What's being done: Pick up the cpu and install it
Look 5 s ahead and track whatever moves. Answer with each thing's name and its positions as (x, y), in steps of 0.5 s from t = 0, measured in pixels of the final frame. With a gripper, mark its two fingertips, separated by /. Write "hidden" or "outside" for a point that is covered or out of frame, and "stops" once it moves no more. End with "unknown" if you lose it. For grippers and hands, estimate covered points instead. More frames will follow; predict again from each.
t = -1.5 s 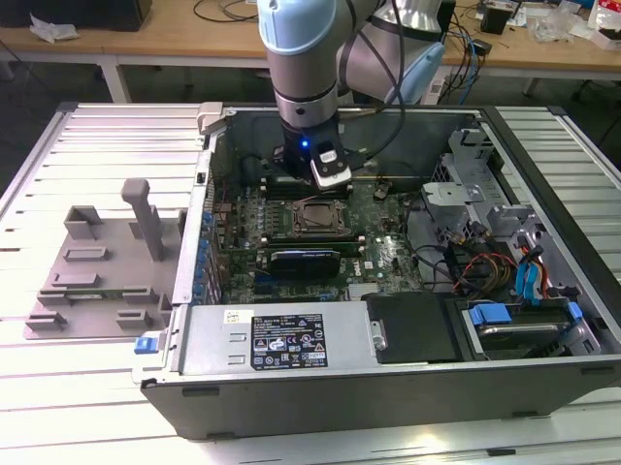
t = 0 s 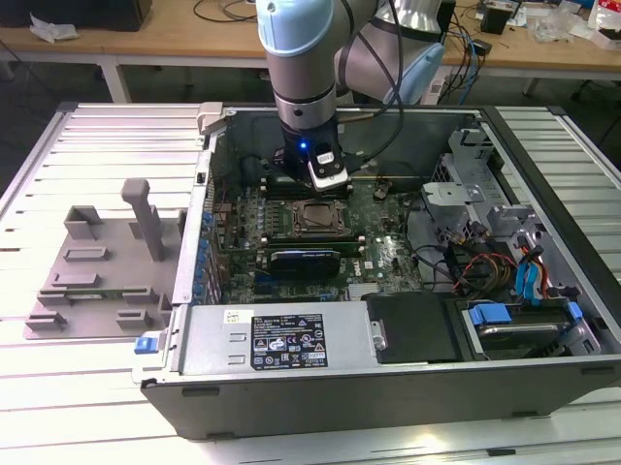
gripper: (319, 196)/(319, 196) (320, 196)/(320, 196) (320, 195)/(319, 195) (319, 196)/(319, 196) (319, 199)/(319, 199) (319, 200)/(319, 200) (319, 199)/(319, 199) (320, 196)/(320, 196) (320, 198)/(320, 198) (321, 205)/(320, 205) (320, 213)/(320, 213)

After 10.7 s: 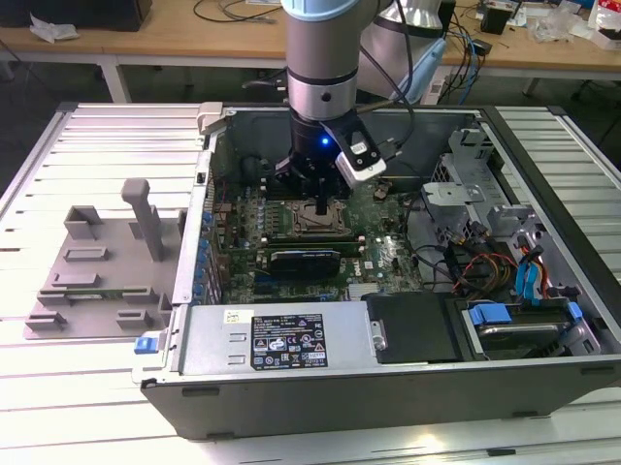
gripper: (322, 213)/(321, 213) (322, 216)/(322, 216) (323, 219)/(322, 219) (320, 221)/(319, 221) (312, 223)/(311, 223) (310, 227)/(310, 227) (309, 227)/(309, 227) (305, 229)/(305, 229) (303, 232)/(302, 232) stops

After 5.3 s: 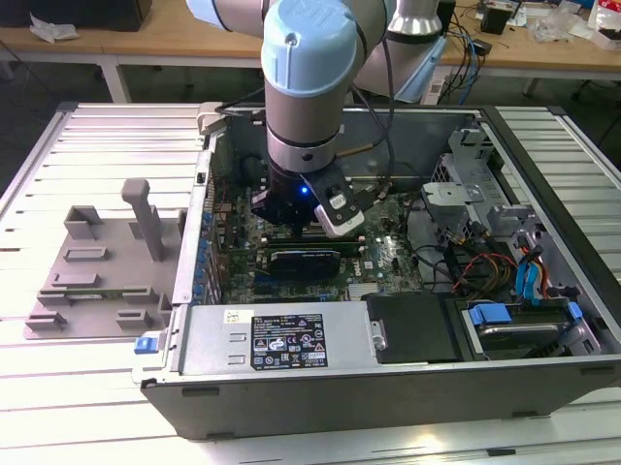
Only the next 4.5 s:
gripper: (297, 234)/(297, 234) (296, 233)/(295, 233) (294, 232)/(294, 232) (291, 233)/(290, 233) (291, 227)/(291, 227) (293, 220)/(292, 220) (313, 219)/(313, 219) (319, 209)/(319, 209) stops

